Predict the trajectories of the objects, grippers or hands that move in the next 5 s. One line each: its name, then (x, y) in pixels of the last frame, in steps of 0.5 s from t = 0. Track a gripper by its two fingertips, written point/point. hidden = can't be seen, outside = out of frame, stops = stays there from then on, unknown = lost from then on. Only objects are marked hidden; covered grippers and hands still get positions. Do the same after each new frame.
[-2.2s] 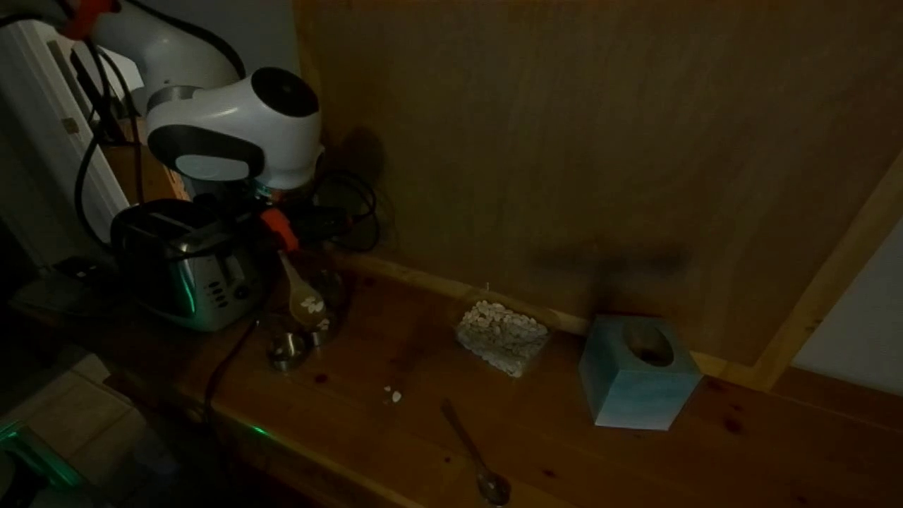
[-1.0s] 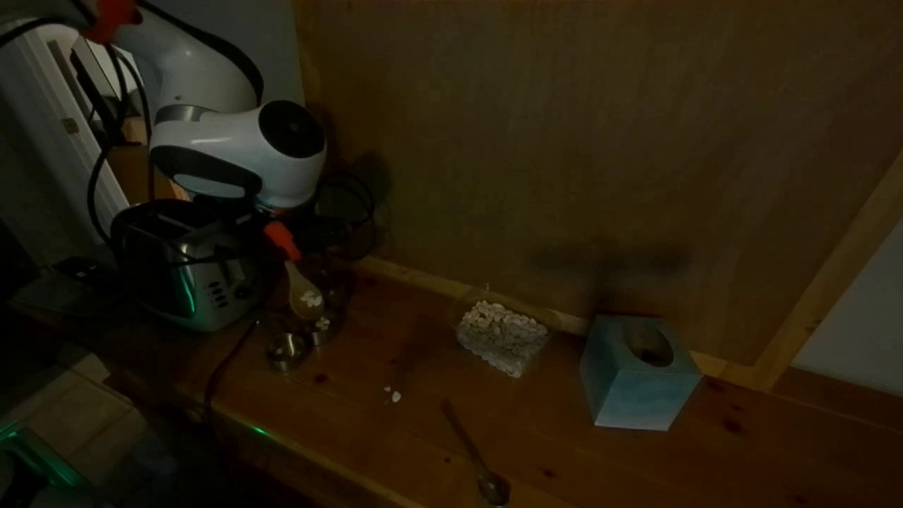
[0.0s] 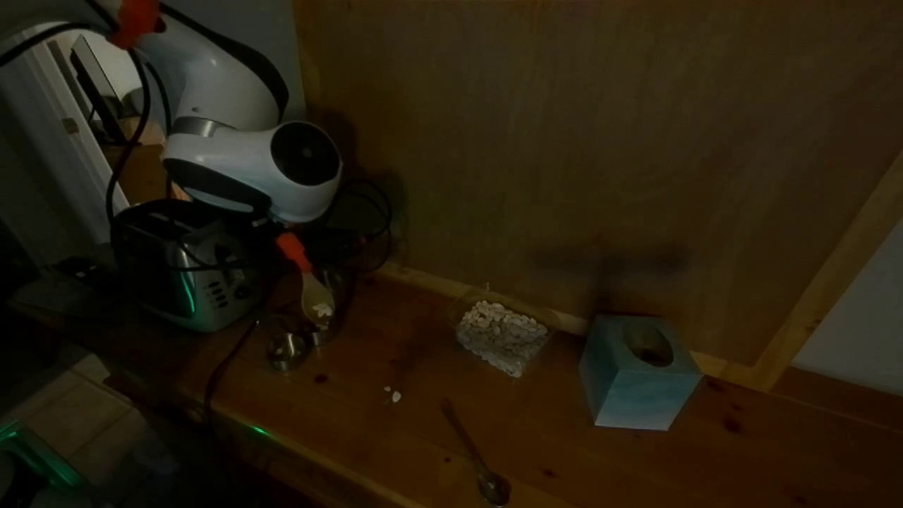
gripper: (293, 230)/(286, 231) (293, 226)/(286, 227) (295, 221)/(288, 222) (301, 216)/(294, 217) (303, 218)/(296, 218) (302, 217)/(295, 218) (299, 216)/(292, 216) (300, 217)/(293, 218) (302, 217)/(294, 218) (293, 212)/(285, 213) (293, 212)/(285, 213)

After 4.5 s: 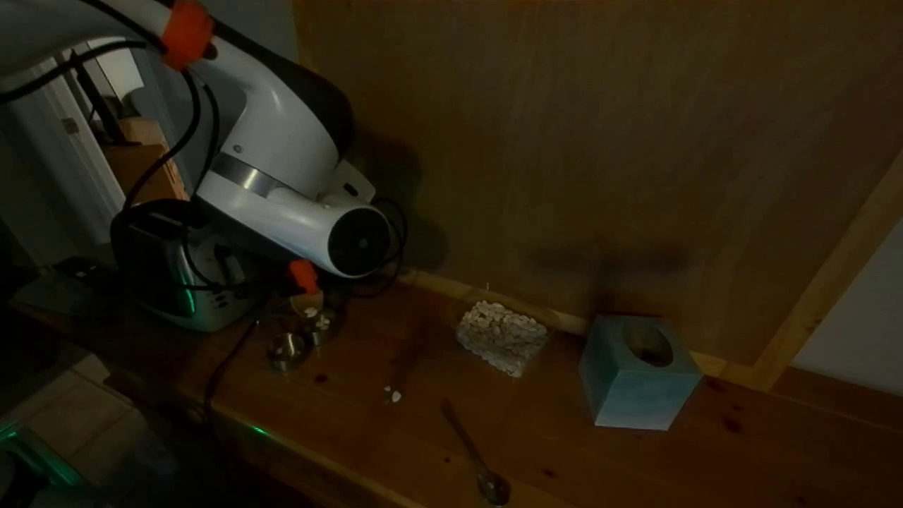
wooden spoon: (303, 295) (303, 294) (303, 294) (310, 297) (311, 294) (307, 278) (321, 272) (350, 283) (362, 320) (368, 354) (368, 368)
gripper: (293, 212)/(285, 213) (293, 212)/(285, 213) (290, 207)/(281, 208) (294, 211)/(286, 212) (297, 213)/(289, 214) (285, 197)/(277, 198) (298, 210)/(290, 212) (334, 240)/(327, 242) (367, 293)/(359, 295) (371, 330)/(363, 331) (371, 344)/(364, 345)

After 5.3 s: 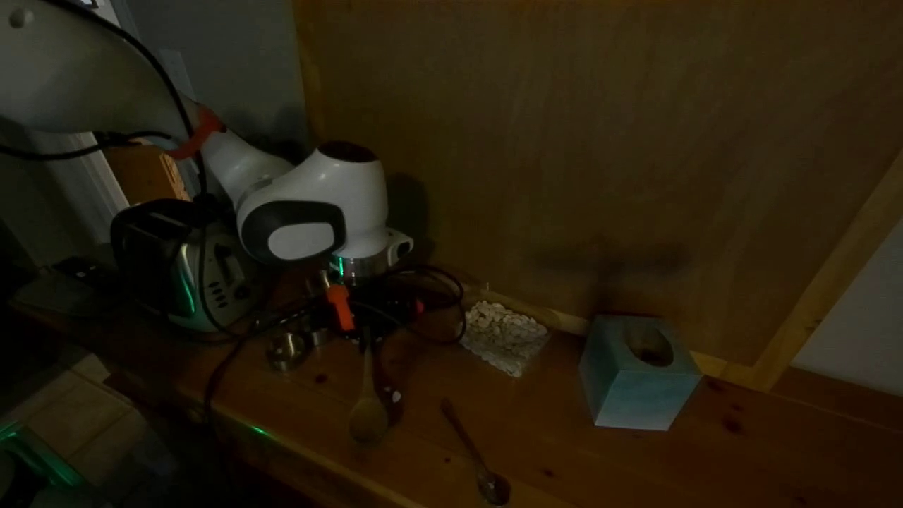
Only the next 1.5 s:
gripper: (373, 350)/(365, 350) (378, 351)/(368, 352) (393, 337)/(359, 340) (396, 284)/(346, 295)

